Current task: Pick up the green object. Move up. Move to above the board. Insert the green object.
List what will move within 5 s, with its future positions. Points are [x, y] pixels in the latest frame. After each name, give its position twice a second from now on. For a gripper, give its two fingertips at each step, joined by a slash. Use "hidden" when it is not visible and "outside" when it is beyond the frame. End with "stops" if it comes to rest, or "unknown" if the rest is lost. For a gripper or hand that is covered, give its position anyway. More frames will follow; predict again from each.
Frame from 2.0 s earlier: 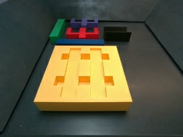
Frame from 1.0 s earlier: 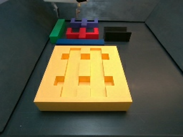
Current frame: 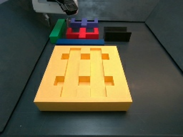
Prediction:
green rectangular block: [58, 30] [58, 30] [59, 30] [59, 30] [59, 30] [60, 30] [60, 30] [61, 30] [60, 28] [59, 19] hidden
robot gripper: [49, 26]/[68, 27] [53, 28]/[71, 29] [54, 29]/[72, 30] [54, 30]/[71, 31] [54, 31]/[71, 32] [55, 31]/[70, 31] [56, 30]/[68, 31] [57, 30]/[66, 30] [57, 28]/[66, 29] [57, 19]/[66, 20] outside

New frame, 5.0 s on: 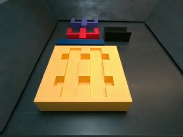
green rectangular block: hidden hidden hidden hidden [72, 4] [72, 24] [72, 44] [72, 52] [71, 59] [70, 66] [70, 69]
robot gripper: outside outside outside outside outside [65, 24]/[85, 25] [66, 43]/[84, 44] [65, 49]/[82, 50] [64, 55]/[80, 56] [64, 61]/[79, 62] [64, 65]/[79, 66]

